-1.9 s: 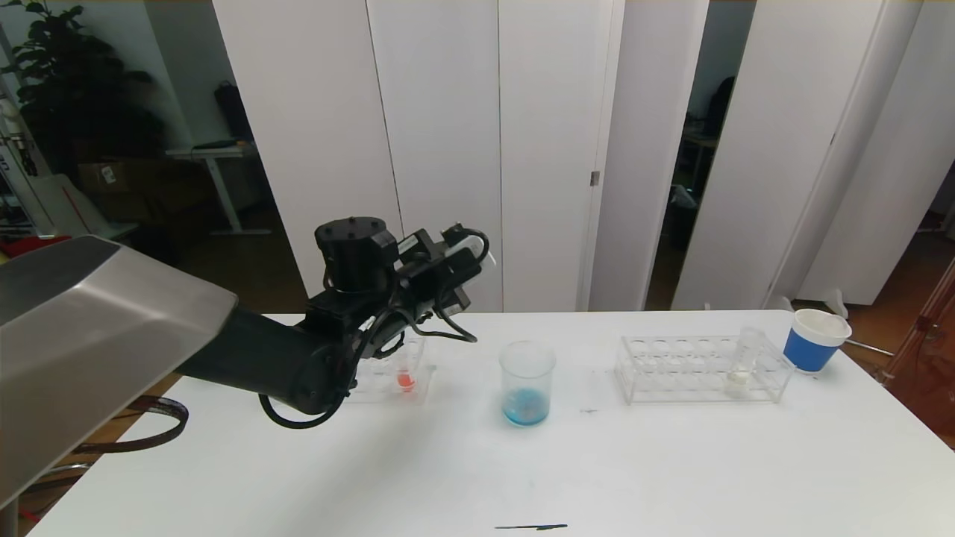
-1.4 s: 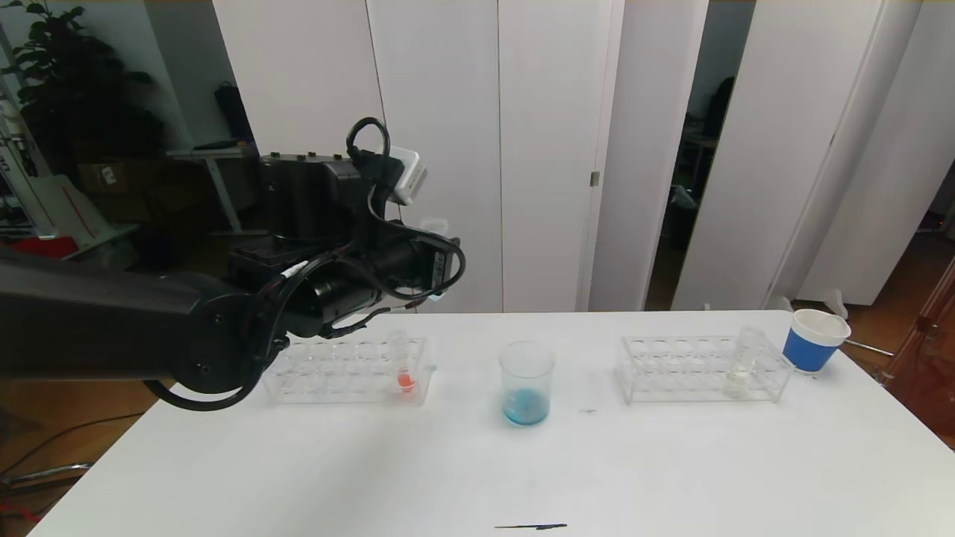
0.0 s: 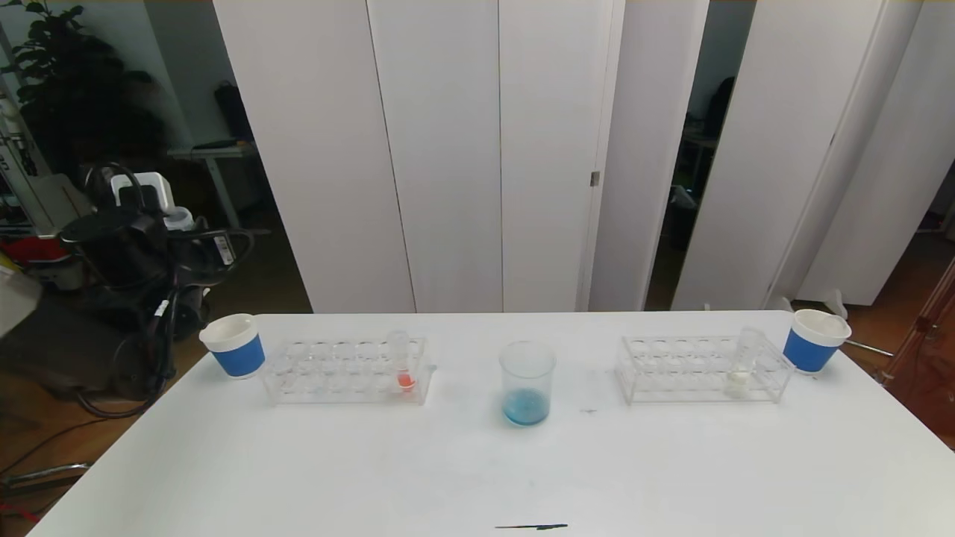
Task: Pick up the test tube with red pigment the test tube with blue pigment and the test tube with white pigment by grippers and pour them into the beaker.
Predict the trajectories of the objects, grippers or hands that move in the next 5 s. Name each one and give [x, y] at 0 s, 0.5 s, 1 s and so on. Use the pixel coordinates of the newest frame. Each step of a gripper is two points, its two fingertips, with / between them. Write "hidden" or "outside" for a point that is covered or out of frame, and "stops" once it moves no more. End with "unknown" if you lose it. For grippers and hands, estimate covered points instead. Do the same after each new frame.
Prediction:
clear emptied test tube: [194, 258] [222, 309] [233, 330] [227, 342] stops
left gripper: [182, 231]/[209, 227] [208, 283]/[235, 279] [219, 304]/[245, 300] [196, 301]/[264, 295] [187, 279]/[257, 272] [129, 248]/[212, 239] outside outside outside outside outside

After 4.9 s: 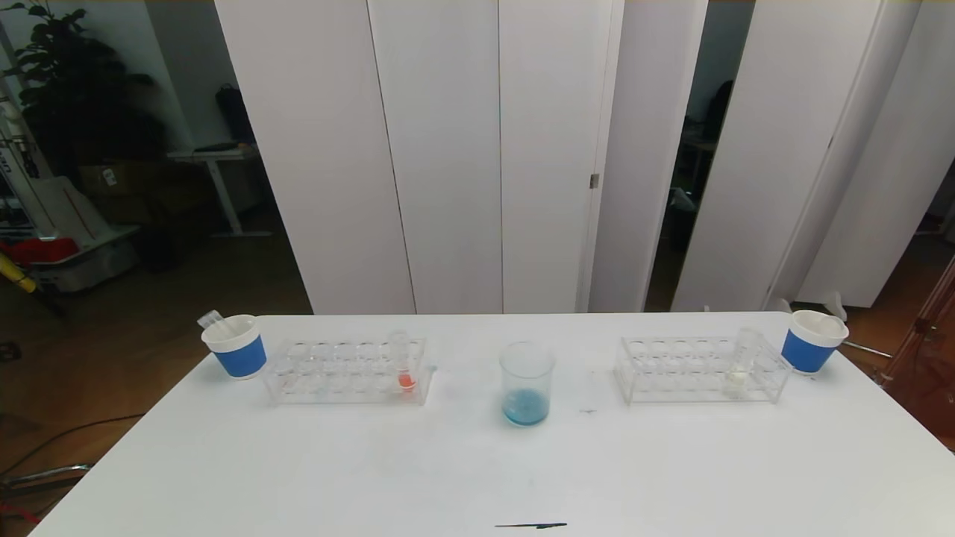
left gripper: outside outside outside outside outside [222, 291]/[316, 301] [266, 312]/[353, 319] [313, 335]/[393, 338] [350, 351]/[423, 351] [358, 347]/[425, 347] [376, 344]/[415, 341]

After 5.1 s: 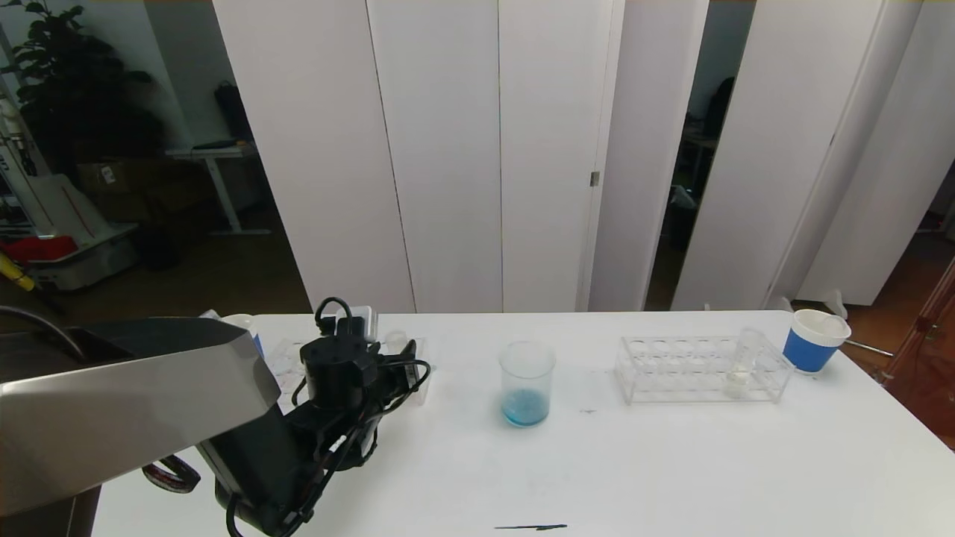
test tube with red pigment: [401, 362] [400, 362] [401, 360] [420, 331] [441, 299] [463, 266] [473, 275] [482, 287] [483, 288] stops
left gripper: [379, 343]/[413, 340] [385, 345]/[413, 341] [386, 342]/[415, 339] [407, 311]/[436, 313] [430, 275]/[459, 284] [454, 240]/[483, 255] [472, 251]/[490, 273] [490, 265]/[496, 293] [494, 273]/[498, 303] [496, 277]/[497, 308] [502, 280]/[501, 312]

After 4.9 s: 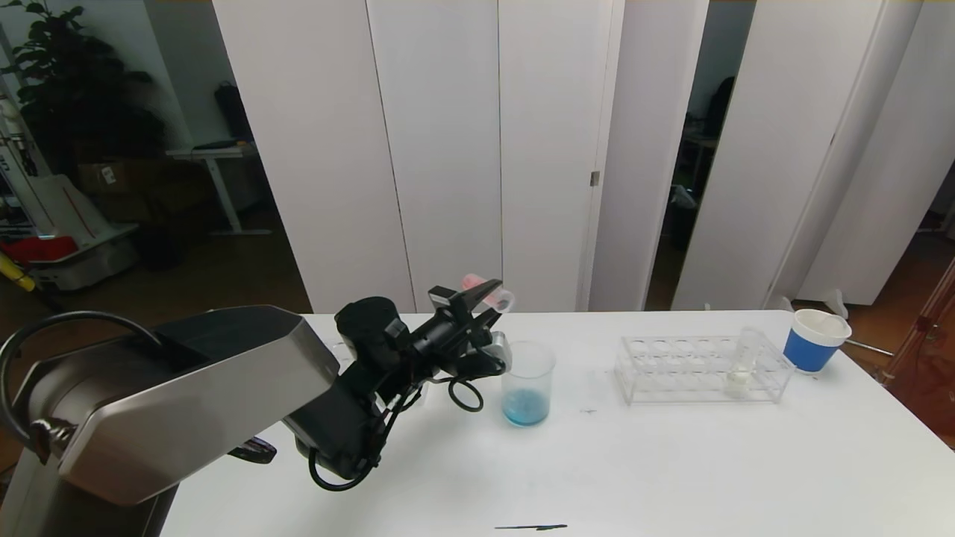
test tube with red pigment: [488, 292] [491, 293] [495, 295] [499, 296] [502, 295] [503, 291] [504, 286] [504, 280] [504, 272] [504, 265] [503, 263]
left gripper: [501, 280]/[500, 312] [505, 281]/[503, 312] [510, 285]/[507, 315] [513, 286]/[509, 316] [516, 285]/[511, 315] [518, 280]/[513, 312] [519, 276]/[515, 307] [520, 269]/[515, 300] [521, 262]/[516, 294] [521, 255]/[516, 287] [519, 251]/[515, 284]

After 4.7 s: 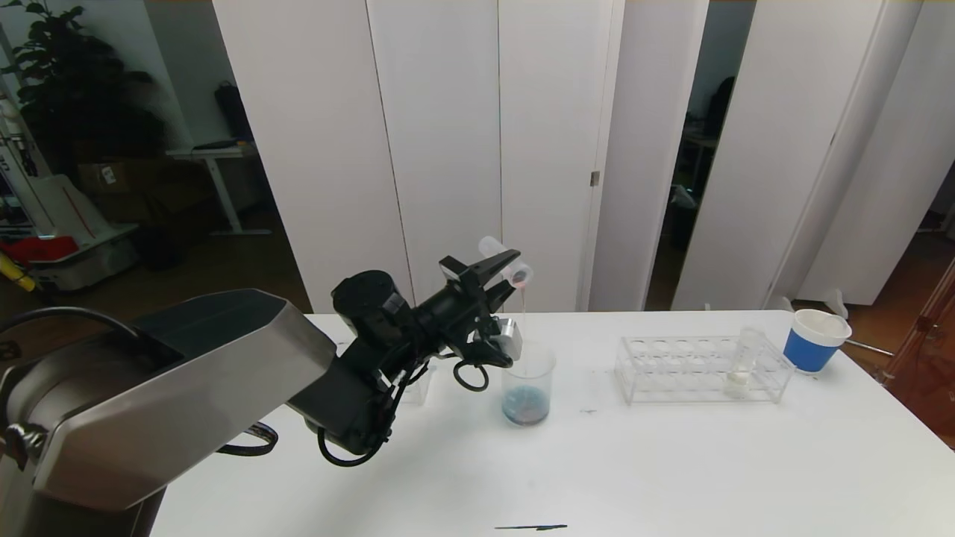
test tube with red pigment: [504, 263] [502, 263] [501, 263] [480, 266] [446, 273] [399, 269] [297, 236] [242, 274] [233, 311] [237, 328] [238, 337]
left gripper: [521, 252]/[516, 285] [518, 251]/[515, 284] [516, 250]/[514, 282] [488, 250]/[494, 274] [442, 251]/[463, 261] [385, 243]/[415, 246] [286, 210]/[316, 205] [233, 252]/[260, 247] [220, 288]/[245, 283] [222, 307]/[247, 302] [215, 312]/[253, 307]

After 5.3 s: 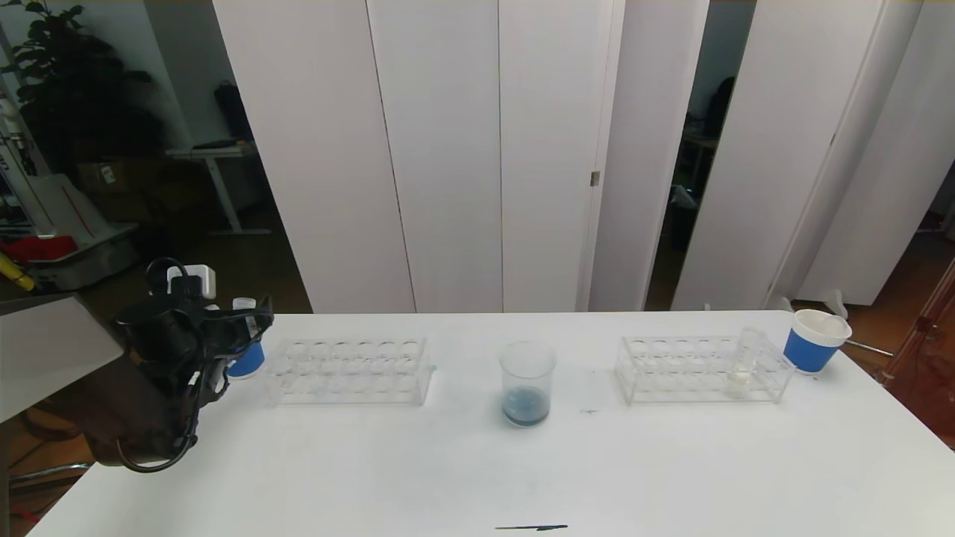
left gripper: [201, 303]/[269, 295] [174, 257]/[248, 248] outside outside outside outside outside outside outside outside outside

